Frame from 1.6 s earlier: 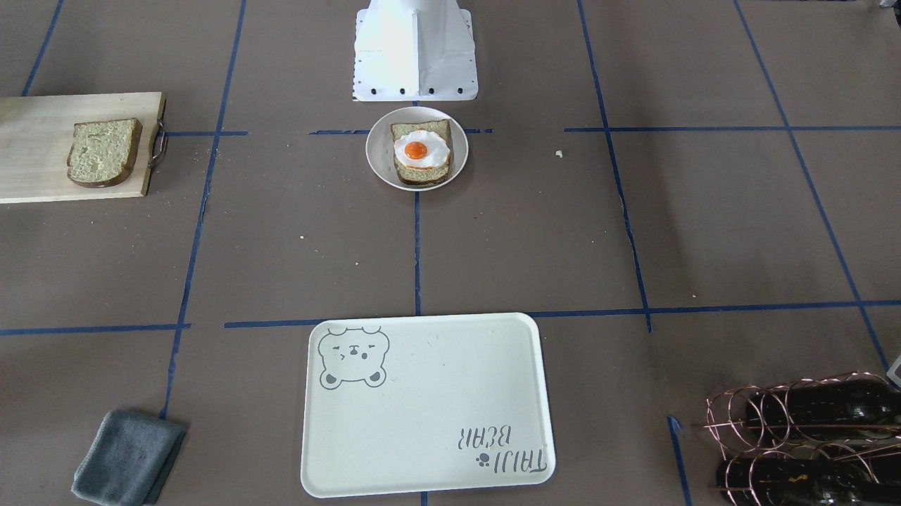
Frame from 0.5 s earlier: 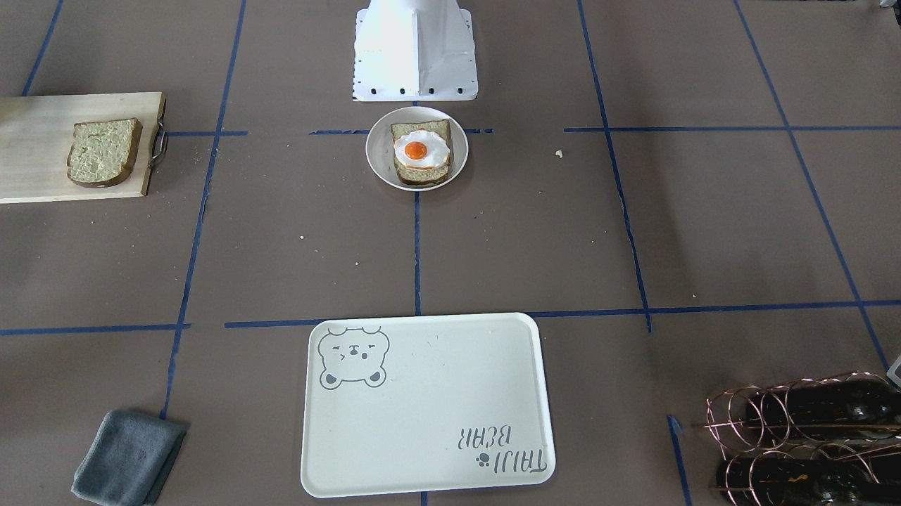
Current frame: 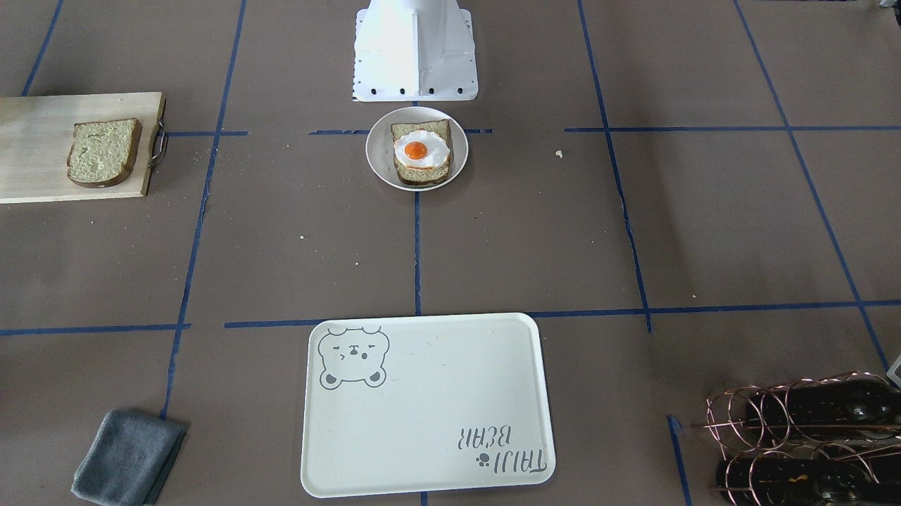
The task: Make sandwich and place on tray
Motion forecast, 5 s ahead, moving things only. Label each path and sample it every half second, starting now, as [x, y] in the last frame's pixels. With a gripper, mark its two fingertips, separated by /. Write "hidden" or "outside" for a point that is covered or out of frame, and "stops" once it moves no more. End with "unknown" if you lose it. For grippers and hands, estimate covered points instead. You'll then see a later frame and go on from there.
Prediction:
plain bread slice: [104, 152] [104, 152] [104, 152] [106, 151] [107, 151] [110, 148] [131, 145] [200, 150] [269, 155] [332, 157] [375, 148]
robot's right gripper: outside [37, 160]/outside [69, 171]/[34, 177] [87, 168]/[59, 176] [90, 167]/[67, 174] [81, 169]/[78, 170] [82, 146]/[79, 147] [117, 148]/[115, 150] [230, 172]/[229, 173] [360, 164]/[359, 166] [400, 148]/[398, 150]

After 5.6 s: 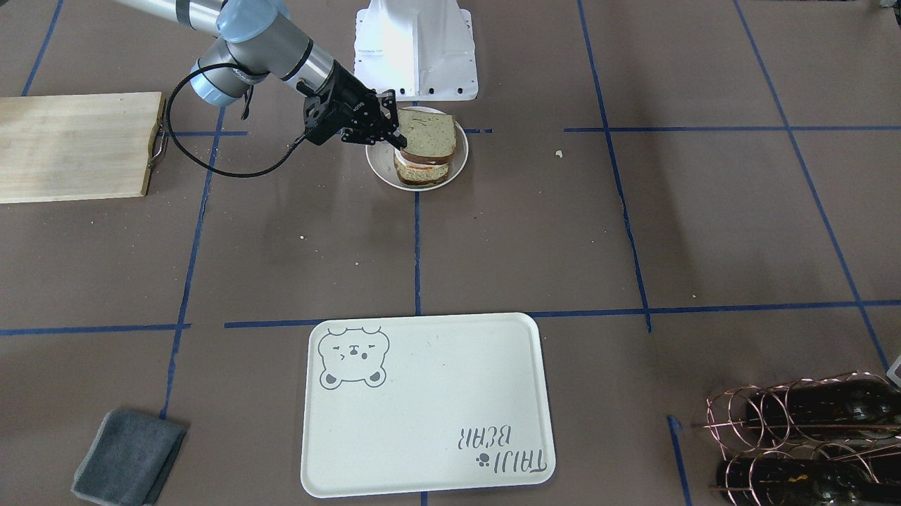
robot's left gripper: outside outside outside outside outside outside [868, 214]/[807, 180] [695, 192]/[649, 161] [587, 171]/[545, 152] [503, 151]/[469, 144] [476, 153]/[466, 151]
robot's right gripper: [399, 147]/[398, 148] [396, 151]/[395, 152] [392, 163]/[370, 175] [324, 213]/[279, 222] [197, 224]/[140, 234] [20, 190]/outside outside outside stops

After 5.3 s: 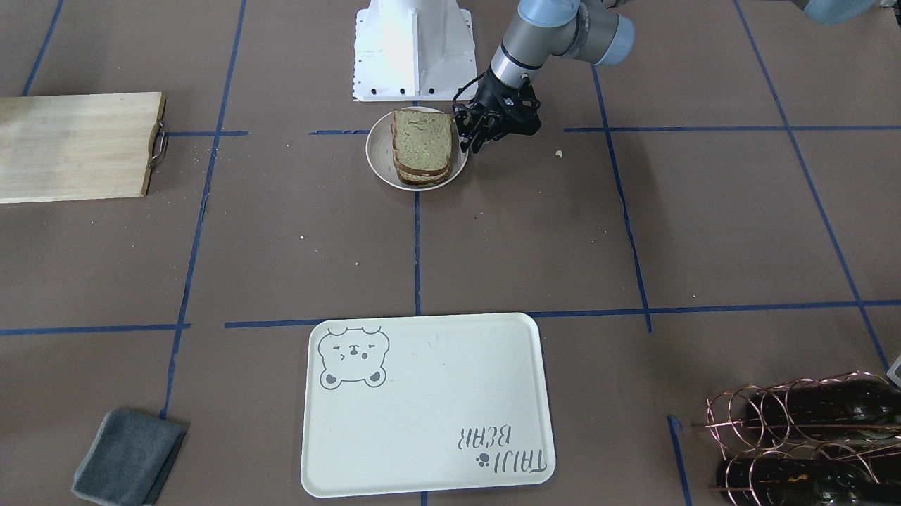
plain bread slice: [422, 142] [421, 141] [419, 141] [420, 162] [424, 201] [427, 241] [429, 334] [428, 397] [426, 401] stops
round white plate: [417, 149] [416, 148] [414, 148] [416, 170] [421, 212] [426, 254] [430, 348] [431, 409] stops
egg-topped bread slice: [421, 152] [420, 151] [419, 151] [421, 173] [426, 216] [431, 258] [435, 352] [436, 413] [432, 413] stops
robot's left gripper: [470, 153]/[460, 152] [465, 150]/[456, 148] [461, 149]/[457, 149] [453, 146]/[451, 146] [461, 176]/[459, 176] [488, 280]/[486, 280] [497, 374]/[495, 374] [489, 400]/[487, 401] [497, 398]/[460, 396] [551, 368]/[493, 361] [657, 270]/[596, 251]

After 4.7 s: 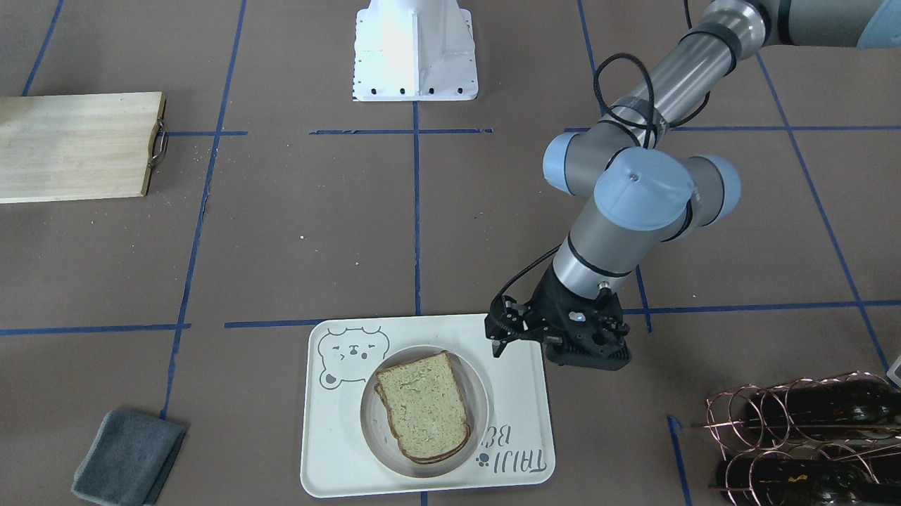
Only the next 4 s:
robot's left gripper: [579, 338]/[519, 328] [719, 253]/[655, 233] outside/[846, 201] outside outside stops

